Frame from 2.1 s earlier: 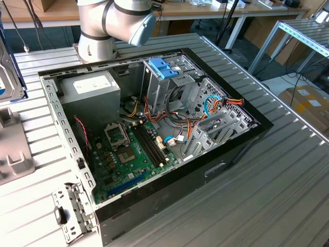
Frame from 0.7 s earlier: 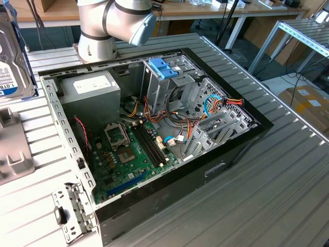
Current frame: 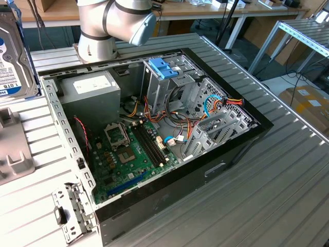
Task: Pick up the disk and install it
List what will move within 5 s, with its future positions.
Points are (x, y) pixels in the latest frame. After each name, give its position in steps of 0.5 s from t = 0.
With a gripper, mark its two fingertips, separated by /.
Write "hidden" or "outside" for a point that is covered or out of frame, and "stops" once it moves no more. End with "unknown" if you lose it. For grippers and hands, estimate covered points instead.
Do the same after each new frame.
hard disk in blue caddy: (0, 57) (0, 56) (0, 56) (2, 56) (3, 56) (5, 55) (7, 55) (10, 55) (13, 55) (15, 55) (17, 54)

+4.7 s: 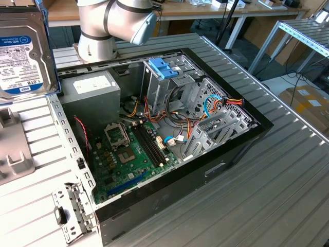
hard disk in blue caddy: (16, 55) (18, 54) (20, 54) (22, 54) (25, 54) (27, 54) (30, 54) (32, 53) (35, 53) (38, 53) (41, 53)
gripper: outside outside outside outside outside outside/(2, 55) (2, 44)/(4, 55) (4, 44)/(7, 55) (8, 43)/(11, 54) (11, 43)/(14, 54) (14, 43)/(18, 54)

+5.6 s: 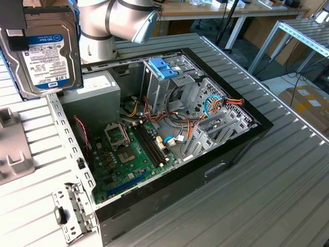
hard disk in blue caddy: (45, 52) (51, 52) (54, 51) (56, 51) (58, 51) (60, 51) (63, 51) (65, 50) (68, 50) (70, 50) (73, 50)
gripper: (18, 43)/(21, 53) (28, 42)/(32, 52) (31, 42)/(35, 52) (33, 41)/(37, 51) (35, 41)/(39, 51) (38, 41)/(43, 51) (42, 41)/(47, 50) (45, 40)/(50, 50) (49, 40)/(53, 50) (51, 40)/(56, 49) (53, 40)/(58, 49)

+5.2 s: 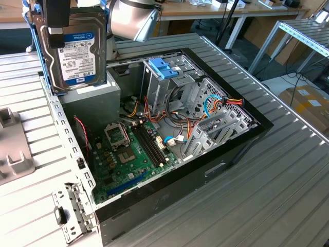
hard disk in blue caddy: (74, 49) (76, 49) (78, 49) (80, 49) (83, 49) (85, 48) (87, 48) (90, 48) (93, 47) (95, 47) (98, 47)
gripper: (54, 40)/(59, 49) (57, 39)/(62, 49) (59, 39)/(64, 49) (61, 39)/(66, 48) (64, 39)/(69, 48) (67, 39)/(72, 48) (69, 38)/(74, 48) (71, 38)/(77, 47) (74, 38)/(80, 47) (77, 38)/(82, 47) (80, 37)/(86, 46)

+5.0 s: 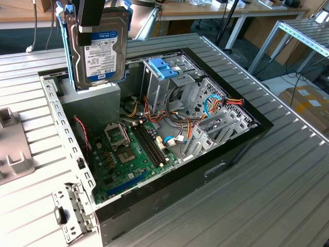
hard disk in blue caddy: (98, 47) (100, 47) (103, 47) (105, 47) (108, 47) (111, 48) (113, 49) (115, 50) (118, 50) (120, 51) (122, 51)
gripper: (80, 37)/(86, 46) (83, 37)/(89, 46) (86, 37)/(91, 46) (89, 37)/(95, 46) (92, 37)/(98, 46) (95, 38)/(101, 47) (97, 39)/(103, 48) (99, 40)/(105, 48) (102, 41)/(108, 49) (105, 41)/(111, 50) (107, 42)/(113, 50)

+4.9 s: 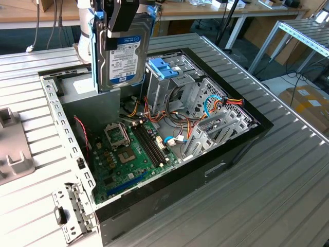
hard disk in blue caddy: (122, 51) (124, 52) (126, 53) (128, 53) (130, 53) (131, 54) (133, 55) (135, 55) (137, 56) (139, 57) (140, 57)
gripper: (106, 42)/(112, 50) (108, 42)/(114, 51) (110, 43)/(116, 51) (112, 43)/(119, 52) (115, 44)/(121, 52) (116, 44)/(123, 52) (118, 44)/(125, 53) (121, 45)/(127, 53) (123, 46)/(129, 54) (125, 46)/(131, 54) (126, 47)/(132, 55)

